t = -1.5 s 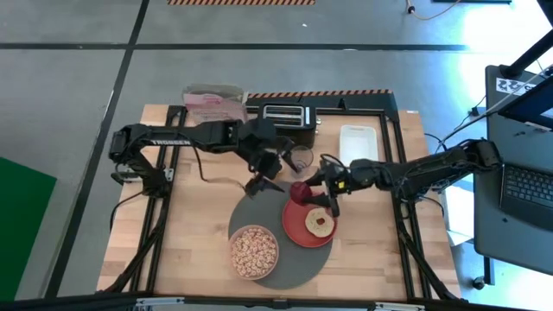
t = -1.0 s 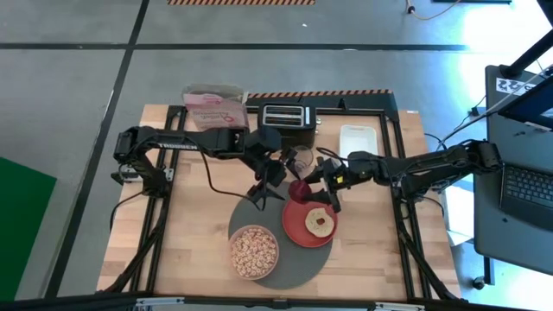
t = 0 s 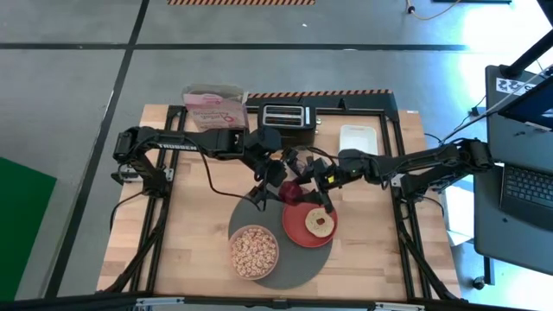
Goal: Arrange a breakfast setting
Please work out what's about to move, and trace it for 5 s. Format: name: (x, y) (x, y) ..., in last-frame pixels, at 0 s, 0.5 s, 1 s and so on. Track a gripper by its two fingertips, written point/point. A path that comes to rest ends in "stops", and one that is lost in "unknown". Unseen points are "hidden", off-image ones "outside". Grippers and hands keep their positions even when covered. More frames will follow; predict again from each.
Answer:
red apple: (290, 193) (285, 191) (280, 190) (279, 190) (294, 201) (297, 208) hidden hidden hidden hidden hidden
robot's left gripper: (303, 180)/(286, 202) (296, 184)/(285, 198) (295, 181)/(285, 194) (282, 188)/(270, 199) (300, 196)/(289, 206) (304, 205)/(292, 214) (305, 205)/(294, 213) (305, 206)/(294, 214) stops
robot's right gripper: (293, 200)/(289, 187) (293, 200)/(289, 186) (292, 197)/(288, 181) (300, 182)/(299, 165) (330, 175)/(332, 159) (335, 188)/(336, 170) (336, 190)/(339, 172) stops

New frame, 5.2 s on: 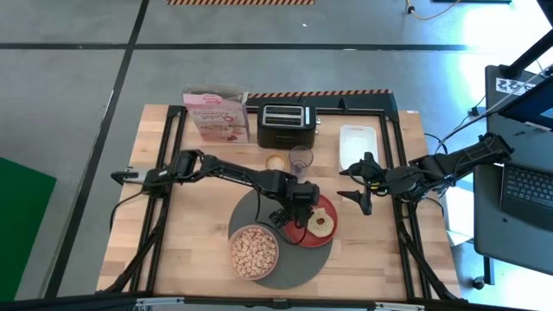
robot's left gripper: (308, 206)/(295, 219) (309, 207)/(296, 222) (312, 204)/(298, 221) (313, 209)/(298, 226) (319, 186)/(306, 204) (292, 141)/(293, 165) (286, 128)/(295, 155) (289, 102)/(292, 128) (256, 88)/(256, 109) (249, 98)/(249, 115) (249, 98)/(249, 116)
robot's right gripper: (337, 193)/(340, 174) (337, 192)/(340, 174) (337, 192)/(340, 174) (337, 191)/(340, 173) (336, 190)/(340, 172) (335, 180)/(341, 162) (309, 182)/(313, 162) (291, 177)/(294, 160) (290, 174)/(292, 164) (294, 168)/(296, 161) (295, 168)/(297, 161)

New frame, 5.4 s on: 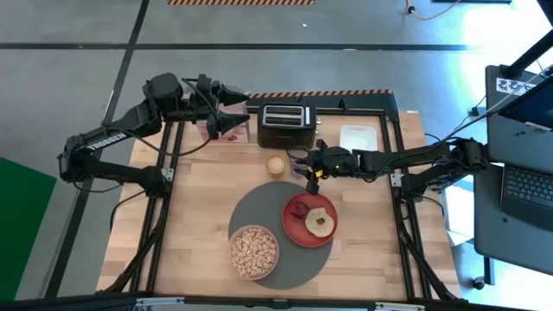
gold spoon: (300, 166) (298, 166) (297, 165) (294, 160) (292, 170) (288, 203) (291, 245) (292, 257) (288, 257) (285, 255) (290, 257)
robot's left gripper: (249, 98)/(249, 116) (249, 98)/(249, 116) (249, 98)/(249, 116) (249, 98)/(249, 116) (249, 98)/(249, 116) (250, 106)/(246, 126) (252, 111)/(247, 130) (254, 120)/(250, 140) (255, 125)/(251, 146) (258, 129)/(254, 150) (261, 132)/(258, 153)
robot's right gripper: (294, 170)/(296, 163) (292, 164)/(292, 164) (292, 162)/(292, 161) (289, 156)/(289, 155) (289, 148)/(289, 147) (278, 210)/(277, 209) (290, 262)/(290, 261) (291, 279)/(291, 279) (289, 280)/(289, 280) (280, 275)/(280, 274) (280, 282)/(280, 282)

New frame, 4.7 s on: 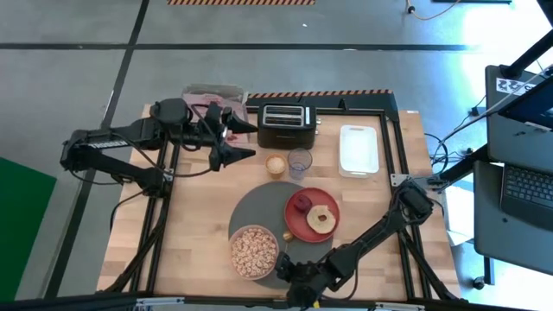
gold spoon: (284, 253) (294, 260) stops
red plate: (312, 214) (316, 213) (316, 213) (316, 213) (316, 213) (316, 213) (321, 216) stops
bagel half: (321, 219) (326, 216) (326, 216) (326, 216) (326, 216) (326, 216) (331, 219) stops
robot's left gripper: (259, 131)/(256, 152) (261, 132)/(258, 153) (262, 133)/(259, 153) (261, 146)/(254, 167) (243, 183)/(235, 201) (250, 195)/(243, 211) (257, 197)/(249, 215) stops
robot's right gripper: (279, 276)/(279, 276) (282, 285)/(281, 284) (281, 291)/(276, 286) (291, 263)/(291, 261) (298, 260)/(299, 259) (295, 261)/(295, 260) (295, 260)/(296, 260) (301, 269)/(301, 268) (305, 257)/(306, 256) (308, 253)/(308, 252) (300, 241)/(301, 240)

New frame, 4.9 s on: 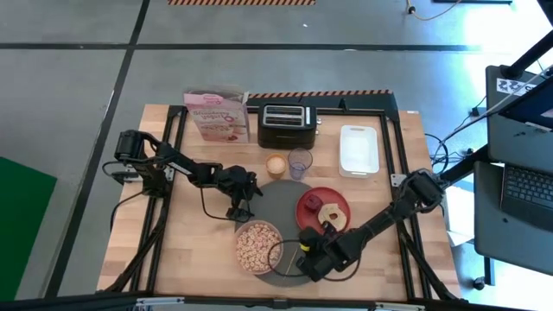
gold spoon: (293, 261) (292, 260) (292, 259) (292, 258) (293, 257) (294, 257) (296, 256) (301, 255) (306, 252) stops
robot's right gripper: (303, 243)/(303, 242) (297, 241)/(298, 240) (298, 242)/(299, 241) (299, 237)/(300, 236) (292, 232)/(293, 231) (289, 239)/(290, 239) (296, 233)/(296, 233) (293, 233)/(294, 232) (294, 241)/(294, 241) (310, 252)/(310, 252) (310, 254)/(311, 253)

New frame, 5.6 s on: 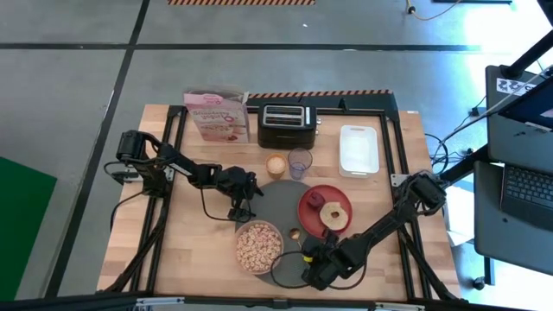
gold spoon: (305, 251) (298, 256) (294, 257) (294, 257) (291, 258) (288, 258) (285, 254) stops
robot's left gripper: (259, 197)/(253, 216) (259, 197)/(253, 216) (259, 197)/(253, 216) (259, 197)/(253, 216) (259, 197)/(253, 216) (259, 197)/(253, 216) (259, 197)/(253, 216) (259, 197)/(254, 216) (263, 193)/(259, 212) (263, 186)/(259, 206) (258, 187)/(255, 207)
robot's right gripper: (307, 255)/(307, 255) (295, 257)/(295, 257) (294, 255)/(294, 255) (293, 256)/(293, 256) (290, 253)/(290, 253) (290, 249)/(291, 249) (286, 238)/(287, 238) (284, 235)/(285, 234) (311, 224)/(311, 224) (321, 207)/(321, 207) (340, 201)/(340, 200)

